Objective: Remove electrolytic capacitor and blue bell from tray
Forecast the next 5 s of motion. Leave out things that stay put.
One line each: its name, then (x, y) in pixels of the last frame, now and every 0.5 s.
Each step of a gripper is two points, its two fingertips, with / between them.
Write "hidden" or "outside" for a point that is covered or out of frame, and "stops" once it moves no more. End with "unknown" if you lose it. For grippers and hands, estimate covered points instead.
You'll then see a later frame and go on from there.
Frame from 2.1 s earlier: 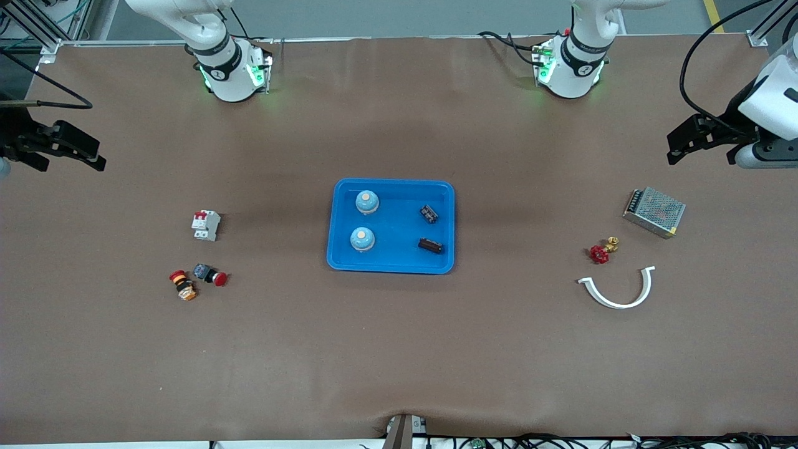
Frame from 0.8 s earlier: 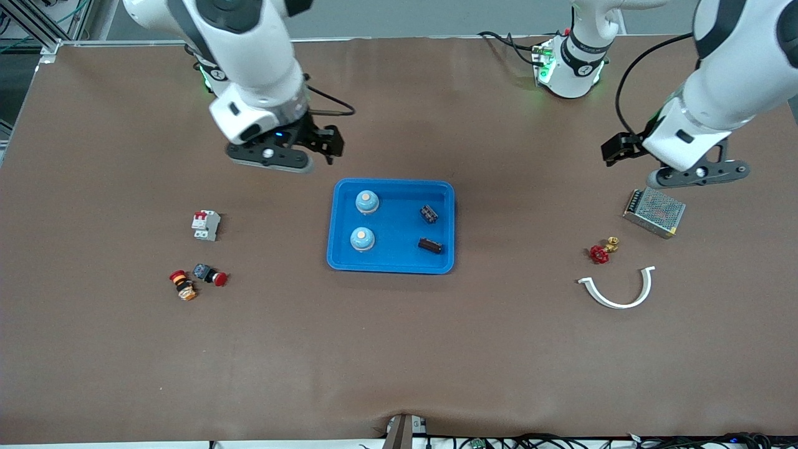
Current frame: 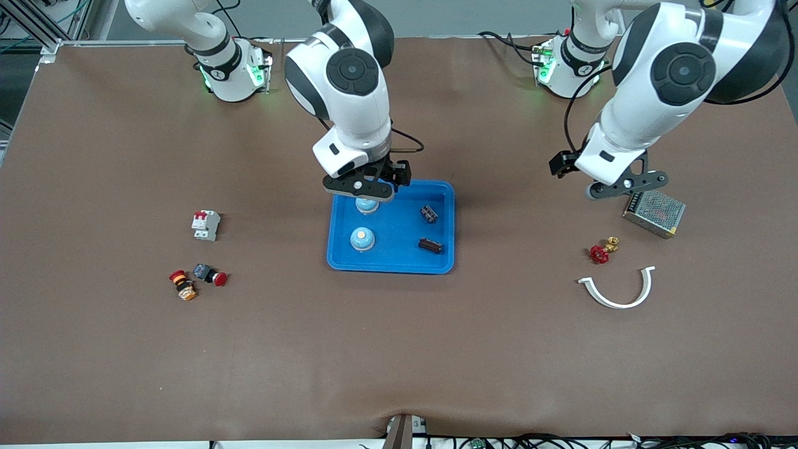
small black capacitor: (429, 215) (429, 215) (429, 215) (429, 215) (429, 215) (429, 215) (429, 215) (429, 215) (429, 215) (437, 218) (453, 225)
robot's left gripper: (561, 174)/(603, 165) (535, 179)/(573, 167) (506, 182)/(539, 166) (476, 200)/(500, 182) (459, 210)/(477, 192) (440, 214)/(454, 198) (430, 217)/(443, 202) (428, 218)/(440, 204) (427, 218)/(438, 207) (428, 223)/(435, 215) (456, 227)/(464, 219)
robot's right gripper: (356, 182)/(395, 188) (355, 196)/(392, 202) (355, 196)/(390, 200) (356, 196)/(389, 199) (351, 199)/(384, 201) (350, 203)/(382, 204) (348, 202)/(380, 203) (347, 199)/(378, 200) (350, 201)/(381, 201) stops

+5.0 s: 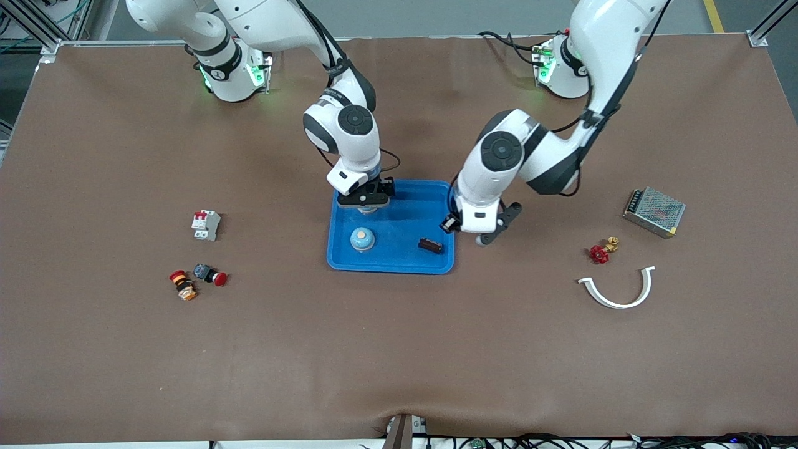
blue bell: (367, 202) (367, 202) (366, 202) (307, 206) (248, 209) (191, 216) (135, 224) (132, 228) (148, 232) (155, 234) (160, 236)
small black capacitor: (450, 224) (500, 226) (545, 224) (566, 222) (586, 220) hidden hidden hidden (592, 218) stops
robot's left gripper: (453, 227)/(461, 219) (504, 224)/(514, 216) (546, 217)/(555, 209) (568, 210)/(578, 202) (588, 213)/(598, 206) (591, 219)/(601, 212) (581, 231)/(606, 213) (547, 239)/(568, 216) (499, 250)/(515, 222) (453, 256)/(465, 229) (439, 247)/(449, 224)
robot's right gripper: (353, 201)/(384, 201) (359, 203)/(379, 202) (359, 203)/(380, 202) (335, 199)/(359, 197) (238, 211)/(263, 201) (149, 227)/(173, 212) (112, 231)/(134, 214) (120, 234)/(141, 219) (136, 237)/(155, 222) (143, 242)/(161, 227) (148, 243)/(166, 228)

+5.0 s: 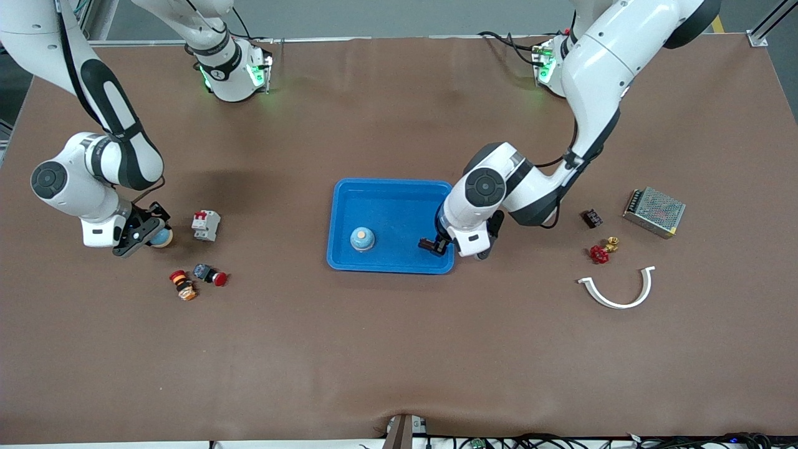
dark brown cylindrical capacitor: (430, 246) (430, 246) (430, 246) (431, 249) (452, 254) (487, 257) (522, 261) (579, 258) (612, 257) (625, 263) (626, 268)
robot's left gripper: (438, 246)/(448, 224) (432, 250)/(439, 229) (428, 251)/(434, 233) (428, 249)/(431, 239) (438, 251)/(442, 241) (476, 252)/(482, 242) (527, 252)/(534, 242) (580, 248)/(588, 240) (610, 247)/(619, 239) (630, 254)/(640, 247) (621, 265)/(630, 259)
robot's right gripper: (149, 242)/(166, 228) (151, 242)/(168, 227) (151, 243)/(176, 222) (146, 238)/(172, 215) (180, 212)/(217, 200) (265, 198)/(304, 198) (330, 209)/(366, 212) (340, 224)/(374, 227) (343, 234)/(375, 237) (347, 237)/(379, 239) (347, 240)/(379, 241)

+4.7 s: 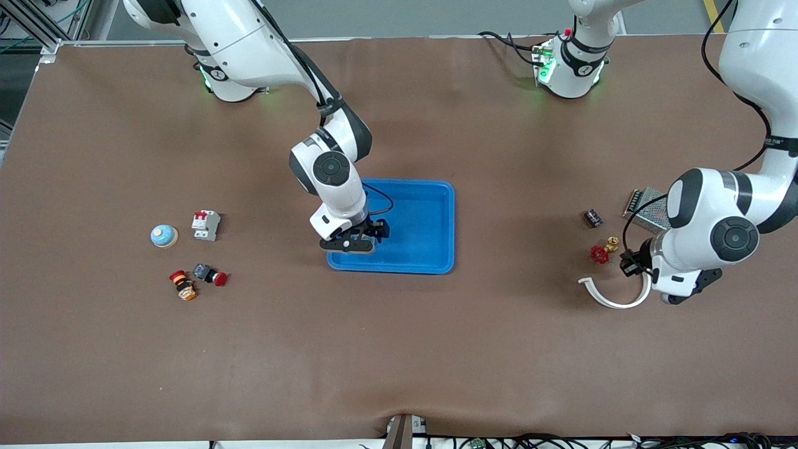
blue bell: (362, 239) hidden hidden hidden hidden hidden hidden hidden (242, 234) (246, 240) (250, 244)
dark brown cylindrical capacitor: (630, 266) (624, 270) (619, 273) stops
robot's left gripper: (628, 259)/(638, 253) (621, 267)/(630, 261) (615, 270)/(626, 263) (613, 278)/(641, 260) (622, 271)/(653, 252) (641, 261)/(680, 246) (661, 245)/(706, 232) (681, 223)/(730, 210) (694, 200)/(749, 191) (693, 179)/(750, 168) (692, 167)/(747, 157)
robot's right gripper: (347, 239)/(379, 240) (347, 241)/(379, 241) (350, 242)/(378, 243) (354, 243)/(376, 244) (353, 236)/(376, 236) (320, 221)/(345, 219) (271, 220)/(297, 215) (235, 234)/(259, 226) (228, 240)/(251, 230) (232, 246)/(254, 237) (238, 252)/(260, 242)

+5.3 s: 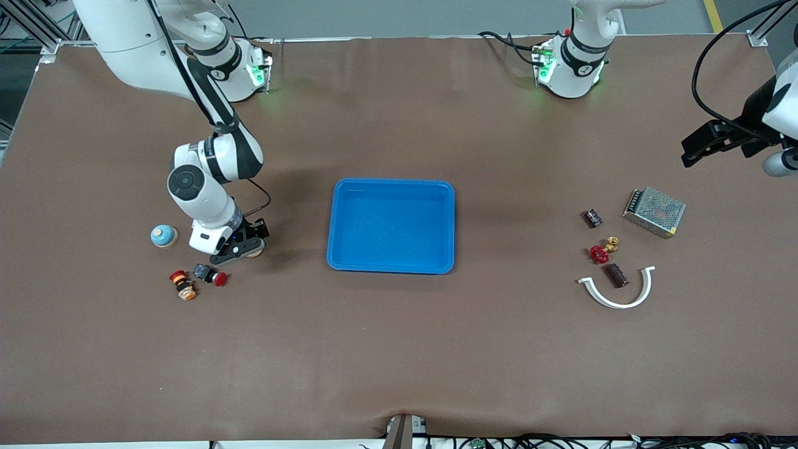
robot's left gripper: (686, 163)/(741, 153) (674, 158)/(728, 152) (669, 154)/(724, 150) (668, 153)/(723, 150) (666, 153)/(721, 151) (662, 153)/(717, 151) (661, 153)/(715, 151) (660, 154)/(715, 151) (660, 153)/(715, 151) (653, 151)/(708, 150) unknown
robot's right gripper: (240, 253)/(261, 244) (237, 254)/(264, 243) (239, 253)/(270, 241) (214, 219)/(253, 208) (157, 174)/(206, 164) (45, 148)/(103, 148) outside/(39, 143) (0, 159)/(56, 159) (14, 161)/(69, 161) (25, 166)/(78, 166) unknown

